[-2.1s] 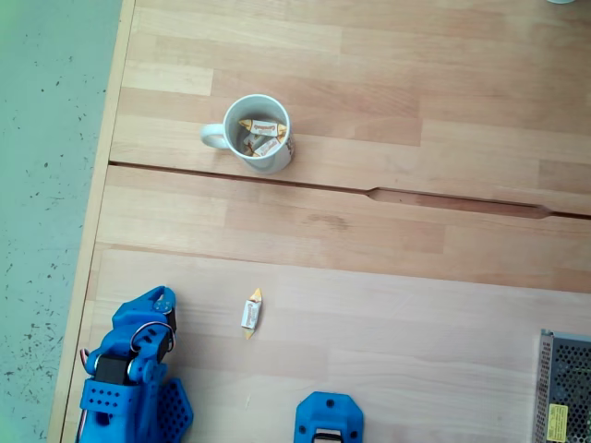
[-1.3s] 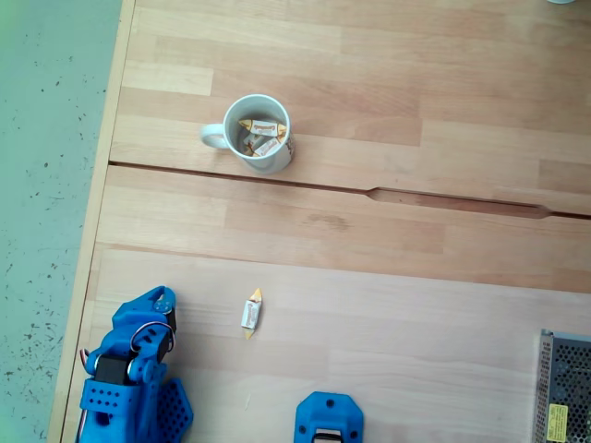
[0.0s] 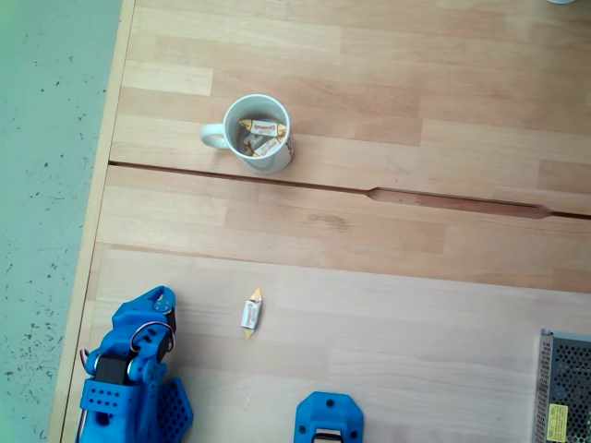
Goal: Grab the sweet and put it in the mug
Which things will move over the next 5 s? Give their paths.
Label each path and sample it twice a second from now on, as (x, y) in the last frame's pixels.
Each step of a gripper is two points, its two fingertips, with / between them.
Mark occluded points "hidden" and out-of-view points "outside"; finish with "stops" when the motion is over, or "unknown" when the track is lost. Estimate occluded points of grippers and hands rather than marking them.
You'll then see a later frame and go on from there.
blue robot gripper: (163, 296)/(168, 298) (154, 261)/(160, 264) (168, 295)/(173, 298) (181, 318)/(185, 322) (188, 325)/(192, 329) (189, 321)/(194, 324) (203, 327)/(208, 331) (223, 345)/(227, 349) (231, 330)/(236, 334) (235, 339)/(239, 342) (246, 337)/(251, 341)

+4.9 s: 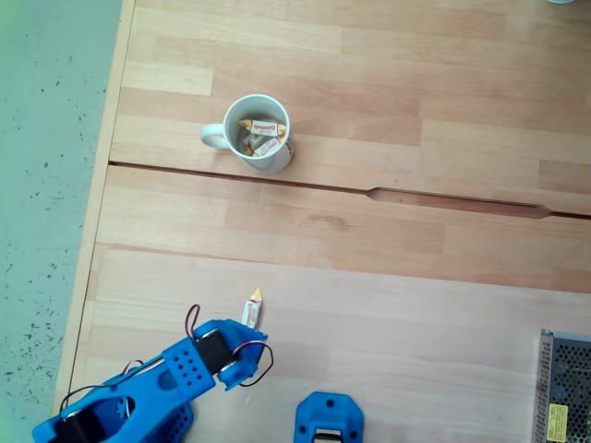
blue robot gripper: (243, 339)/(248, 342) (259, 330)/(263, 333) (254, 319)/(259, 323) (249, 317)/(256, 320) (242, 318)/(284, 336) (240, 319)/(294, 341) (240, 318)/(295, 339) (240, 317)/(294, 336) (241, 315)/(292, 333) stops

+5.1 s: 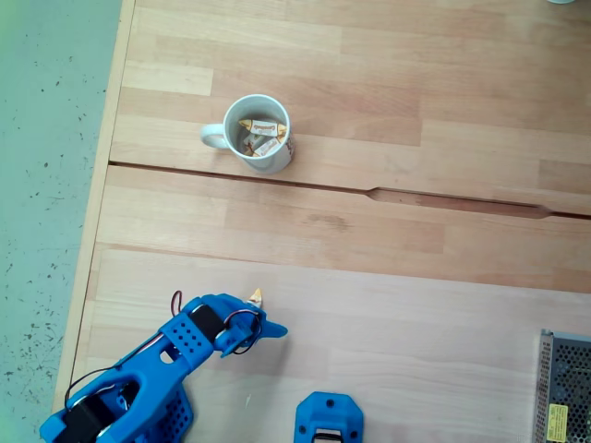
white and yellow wrapped sweet: (251, 314) (251, 314) (248, 313) (248, 312) (221, 285) (194, 258) (210, 213) (242, 177) (242, 150) (241, 131) (250, 121)
blue robot gripper: (240, 315)/(287, 331) (240, 315)/(287, 331) (240, 313)/(257, 317) (240, 312)/(257, 317) (212, 283)/(232, 288) (184, 255)/(208, 260) (199, 209)/(225, 213) (232, 174)/(258, 179) (232, 148)/(256, 152) (232, 129)/(255, 133) (240, 120)/(264, 123)

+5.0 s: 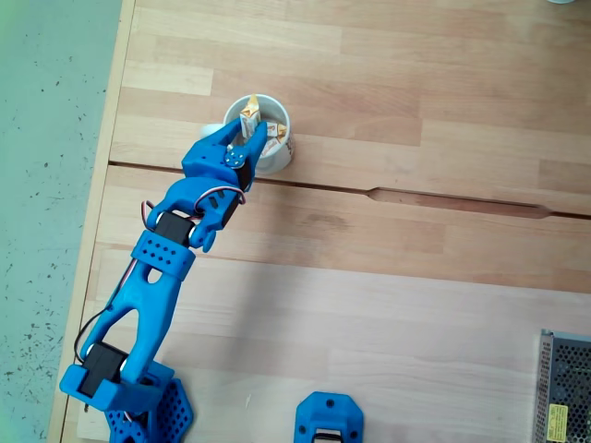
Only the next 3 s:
white and yellow wrapped sweet: (250, 120) (232, 112) (254, 141) (258, 145) stops
blue robot gripper: (241, 119)/(264, 123) (223, 112)/(247, 114) (225, 109)/(258, 114) (205, 169)/(229, 173) (181, 238)/(195, 241) (163, 292)/(168, 294) (160, 305)/(165, 306)

